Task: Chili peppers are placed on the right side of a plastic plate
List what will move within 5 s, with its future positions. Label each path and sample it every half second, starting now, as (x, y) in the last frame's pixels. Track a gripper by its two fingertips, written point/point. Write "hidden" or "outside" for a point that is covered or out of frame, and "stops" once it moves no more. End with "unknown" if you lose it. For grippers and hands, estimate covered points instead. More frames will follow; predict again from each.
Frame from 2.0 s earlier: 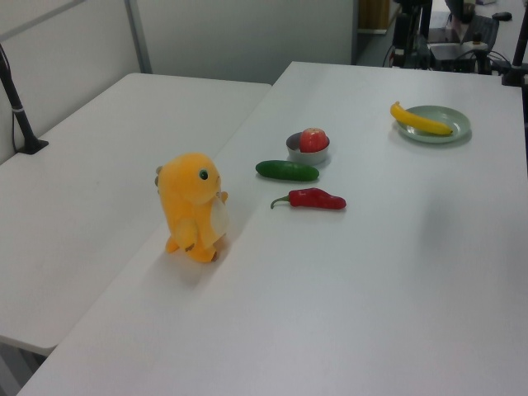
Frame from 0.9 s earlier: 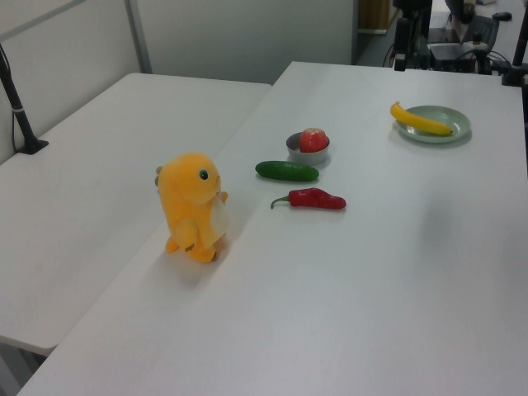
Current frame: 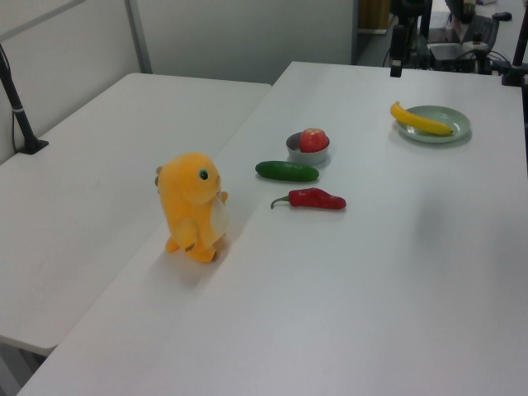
red chili pepper: (314, 199) (314, 199) (314, 199) (314, 199) (314, 199) (314, 199) (314, 199) (314, 199) (314, 200) (313, 201) (310, 188)
gripper: (402, 65)/(395, 77) (388, 77)/(382, 90) (368, 99)/(363, 114) (348, 129)/(345, 145) (330, 148)/(327, 165) (320, 164)/(315, 181) (319, 182)/(313, 201) (315, 184)/(309, 204) (313, 190)/(310, 204) (312, 194)/(310, 202) (308, 183)/(305, 191)

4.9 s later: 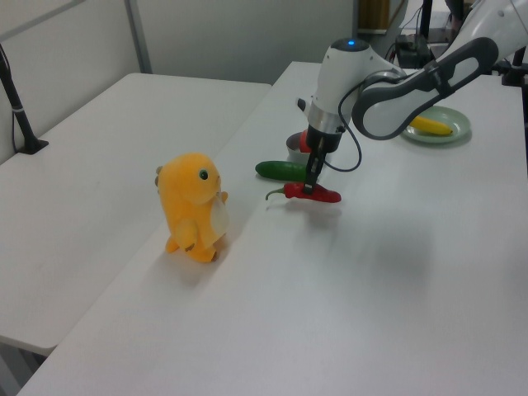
red chili pepper: (309, 192) (315, 157) (333, 127) (356, 98) (387, 83) (416, 74) (431, 84) (436, 94) (437, 101) stops
gripper: (309, 186)/(306, 194) (313, 152)/(309, 159) (334, 122)/(330, 129) (356, 92)/(353, 98) (383, 72)/(381, 78) (415, 67)/(414, 72) (430, 79)/(430, 85) (435, 88)/(435, 95) (437, 92)/(437, 101) (436, 80)/(436, 97) (436, 40)/(428, 54)

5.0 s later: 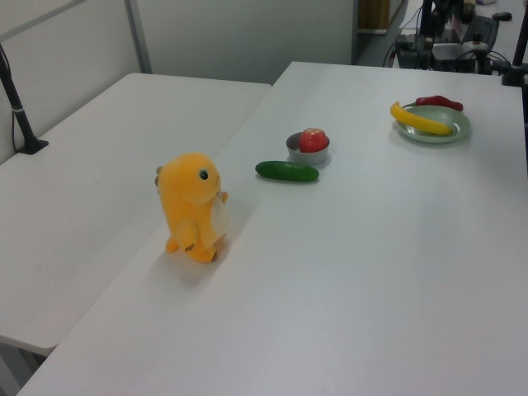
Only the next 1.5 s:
gripper: (437, 38)/(428, 51) (439, 15)/(426, 23) (416, 34)/(404, 44) (396, 61)/(394, 73)

